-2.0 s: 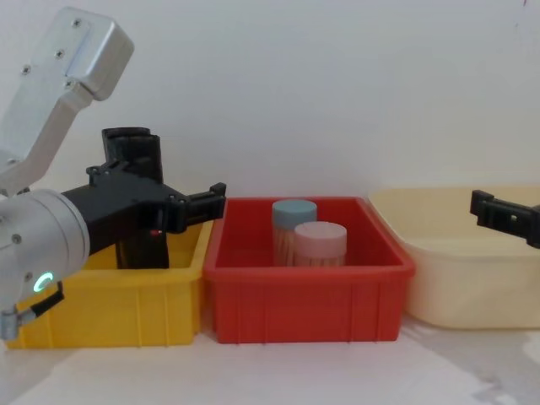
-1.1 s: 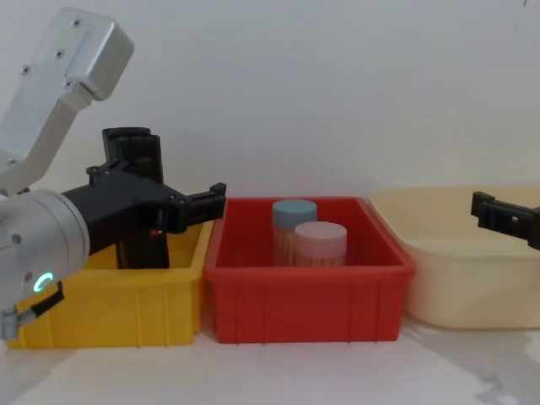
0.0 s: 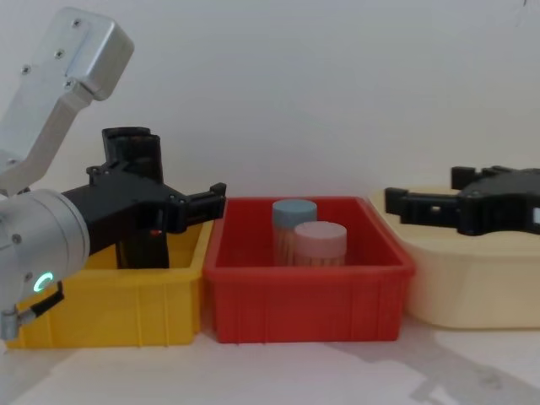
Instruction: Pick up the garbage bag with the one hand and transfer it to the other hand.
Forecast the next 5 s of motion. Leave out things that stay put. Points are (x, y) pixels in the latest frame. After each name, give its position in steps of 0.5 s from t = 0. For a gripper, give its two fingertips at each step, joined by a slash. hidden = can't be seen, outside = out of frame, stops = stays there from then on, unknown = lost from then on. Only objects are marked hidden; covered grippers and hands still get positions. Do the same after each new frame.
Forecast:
pink-lidded toothpick jar: (320, 267) (320, 267) (320, 267) (320, 267) (320, 267) (320, 267) (323, 247) (352, 175) (424, 138) (450, 240) (456, 238)
robot's right gripper: (388, 199)/(450, 174) (341, 209)/(399, 178) (305, 232)/(356, 192) (291, 238)/(340, 199) (289, 249)/(335, 211) (290, 252)/(324, 223) (291, 245)/(323, 219) (325, 151)/(360, 130) (396, 115)/(433, 96) (419, 158)/(460, 131) (424, 175)/(472, 141)

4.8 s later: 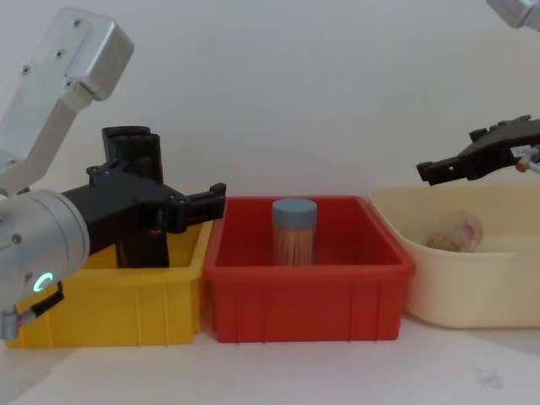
black garbage bag roll: (142, 221) (142, 221) (142, 221) (142, 221) (142, 221) (142, 221) (143, 221) (144, 219) (148, 178) (153, 112) (200, 95)
robot's left gripper: (154, 158)/(225, 185) (153, 149)/(225, 174) (135, 159)/(212, 177) (86, 174)/(164, 191) (75, 179)/(146, 196) (95, 176)/(157, 192) (127, 173)/(178, 186) (146, 174)/(176, 181) (134, 146)/(164, 154) (142, 68)/(173, 73) (209, 44)/(238, 47)
robot's right gripper: (421, 171)/(470, 138) (426, 179)/(473, 145) stops

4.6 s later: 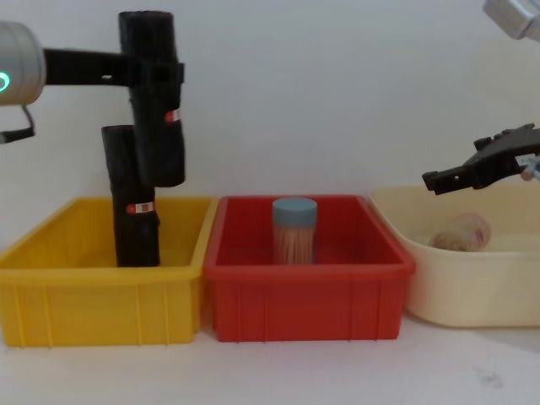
black garbage bag roll: (154, 99) (211, 94) (268, 88) (305, 85) (312, 86) (313, 86) (314, 86) (311, 83) (310, 80) (330, 81) (388, 98)
robot's left gripper: (150, 60)/(182, 65) (228, 45)/(257, 47) (289, 49)/(316, 51) (307, 49)/(333, 51) (313, 49)/(339, 51) (314, 49)/(340, 51) (315, 49)/(341, 51) (315, 49)/(341, 51) (313, 49)/(344, 51) (304, 49)/(353, 52) (303, 48)/(353, 52)
robot's right gripper: (427, 181)/(474, 146) (427, 181)/(474, 146) (426, 180)/(473, 146) (384, 162)/(430, 132) (322, 139)/(369, 116) (285, 147)/(332, 127) (273, 146)/(321, 130) (276, 139)/(313, 128) (282, 135)/(305, 128) (298, 137)/(321, 130) (359, 149)/(383, 142)

